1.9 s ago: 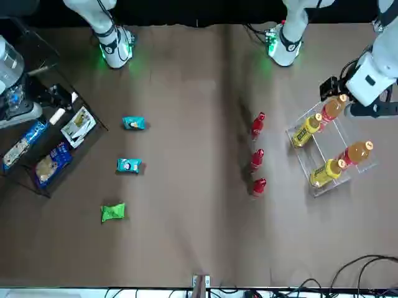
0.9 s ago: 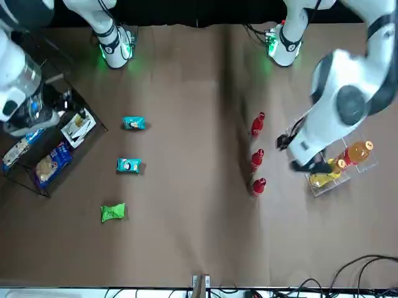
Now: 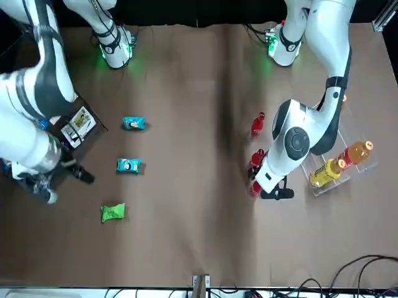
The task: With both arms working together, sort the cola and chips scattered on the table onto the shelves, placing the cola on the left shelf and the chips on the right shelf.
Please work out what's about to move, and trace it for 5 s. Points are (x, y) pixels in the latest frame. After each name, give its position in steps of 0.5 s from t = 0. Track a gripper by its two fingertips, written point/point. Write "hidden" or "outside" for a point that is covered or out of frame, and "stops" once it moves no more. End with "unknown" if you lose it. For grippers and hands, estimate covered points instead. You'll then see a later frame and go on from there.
green snack bag: (113, 212) (113, 212) (113, 212) (113, 212) (113, 212) (112, 208) (102, 212) (48, 169) (16, 144) hidden hidden
red cola bottle: (256, 189) (256, 189) (256, 189) (256, 189) (256, 189) (282, 178) (323, 132) (347, 118) (362, 109) (360, 107) (355, 107)
left gripper: (93, 181)/(83, 170) (102, 220)/(97, 205) (104, 223)/(102, 207) (106, 224)/(105, 207) (108, 223)/(108, 208) (109, 218)/(106, 208) (99, 221)/(96, 212) (46, 177)/(42, 168) (14, 151)/(9, 142) outside outside
right gripper: (252, 177)/(262, 186) (254, 178)/(264, 186) (255, 178)/(264, 185) (256, 179)/(264, 185) (256, 179)/(264, 184) (284, 169)/(292, 175) (330, 120)/(338, 126) (359, 104)/(366, 111) (375, 94)/(382, 101) (373, 93)/(380, 100) (367, 94)/(374, 101)

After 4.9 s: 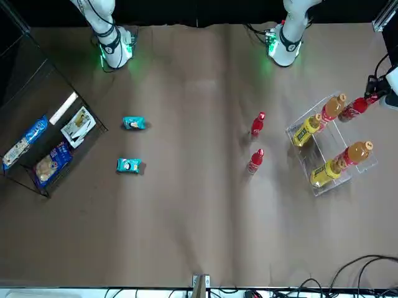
teal snack bag: (129, 165) (129, 165) (129, 165) (129, 165) (129, 165) (129, 165) (129, 165) (129, 165) (129, 165) (125, 169) (80, 152)
red cola bottle: (356, 108) (353, 105) (350, 101) (349, 99) stops
left gripper: outside outside outside outside (114, 178)/(108, 159) (120, 183)/(116, 164) (127, 185)/(123, 166) (128, 182)/(126, 163) (130, 177)/(127, 163) (127, 179)/(123, 168) (82, 162)/(77, 152)
right gripper: (368, 95)/(375, 102) (364, 92)/(371, 99) (359, 87)/(366, 94) (337, 93)/(345, 101) (303, 107)/(313, 116) (271, 127)/(280, 137) (254, 143)/(263, 154) (250, 153)/(261, 161) (252, 153)/(263, 161) stops

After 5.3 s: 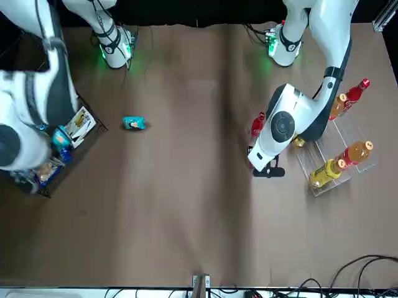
teal snack bag: (55, 142) (5, 112) hidden hidden hidden hidden (15, 94) stops
red cola bottle: (255, 161) (256, 161) (275, 163) (317, 134) (343, 122) (356, 119) (360, 116) stops
left gripper: (57, 152)/(51, 142) (9, 123)/(3, 112) outside outside outside (55, 125)/(50, 113) (97, 138)/(93, 122) (112, 145)/(108, 128) (124, 143)/(122, 126) (133, 140)/(130, 124) (136, 135)/(133, 123)
right gripper: (255, 152)/(262, 158) (256, 152)/(264, 158) (275, 152)/(284, 158) (321, 121)/(329, 127) (351, 109)/(359, 117) (365, 108)/(373, 115) (370, 105)/(378, 112) (370, 104)/(377, 110) (366, 103)/(374, 110) (364, 101)/(374, 109) (352, 104)/(365, 112)

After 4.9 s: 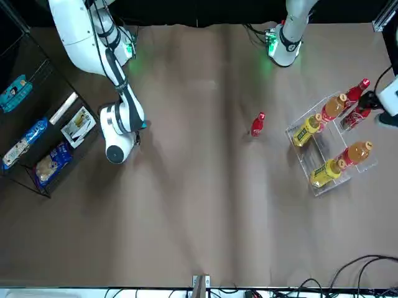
teal snack bag: (135, 123) (129, 126) (98, 123) (71, 102) (43, 81) (21, 65) (23, 65) (25, 66) (29, 66) (33, 69) (35, 70)
left gripper: (136, 134)/(134, 123) (130, 137)/(127, 126) (99, 132)/(95, 121) (72, 111)/(67, 101) (44, 90)/(38, 81) (23, 73)/(16, 65) (25, 74)/(18, 66) (26, 76)/(20, 67) (29, 76)/(22, 68) (21, 78)/(14, 67) (34, 87)/(25, 75)
right gripper: (362, 102)/(374, 110) (293, 114)/(304, 123) (259, 107)/(268, 119) (257, 109)/(266, 121) (254, 111)/(264, 122) (253, 113)/(262, 123) stops

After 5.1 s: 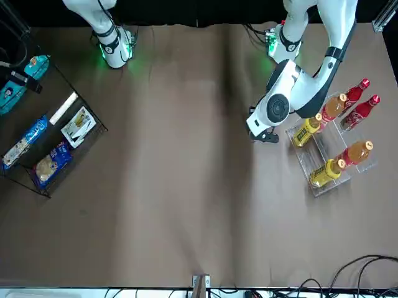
left gripper: (40, 91)/(31, 78) (51, 104)/(44, 91) (59, 106)/(53, 92) (61, 108)/(55, 93) (65, 100)/(60, 85) (68, 93)/(62, 78) stops
right gripper: (253, 115)/(263, 124) (253, 115)/(263, 124) (253, 115)/(263, 124) (253, 115)/(263, 124) (254, 116)/(263, 124) (254, 118)/(262, 125) (254, 120)/(262, 126) (255, 121)/(263, 127) (259, 123)/(266, 129) (281, 116)/(289, 123) (314, 111)/(322, 118)

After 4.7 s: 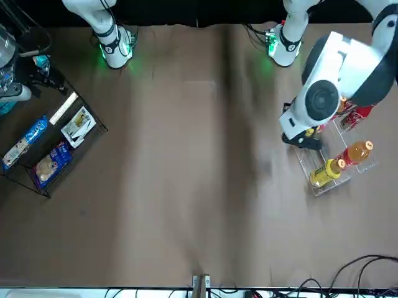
red cola bottle: hidden (323, 123) (340, 121) (357, 121) (374, 123) (384, 128) (382, 134) (378, 140) (372, 141) (370, 139) (368, 137)
left gripper: (66, 93)/(60, 78) (68, 93)/(62, 78) (65, 94)/(59, 78) (58, 94)/(53, 78) (52, 94)/(46, 79) (50, 94)/(45, 79) (51, 93)/(45, 78) (51, 92)/(45, 78) (52, 92)/(46, 77) (52, 90)/(46, 75) (50, 85)/(45, 70)
right gripper: (289, 114)/(297, 120) (326, 110)/(334, 116) (347, 108)/(354, 115) (366, 107)/(374, 114) (385, 109)/(390, 117) (395, 114)/(397, 124) (394, 121)/(397, 129) (391, 128)/(396, 135) (385, 128)/(391, 135) (383, 127)/(390, 134) (381, 125)/(388, 132)

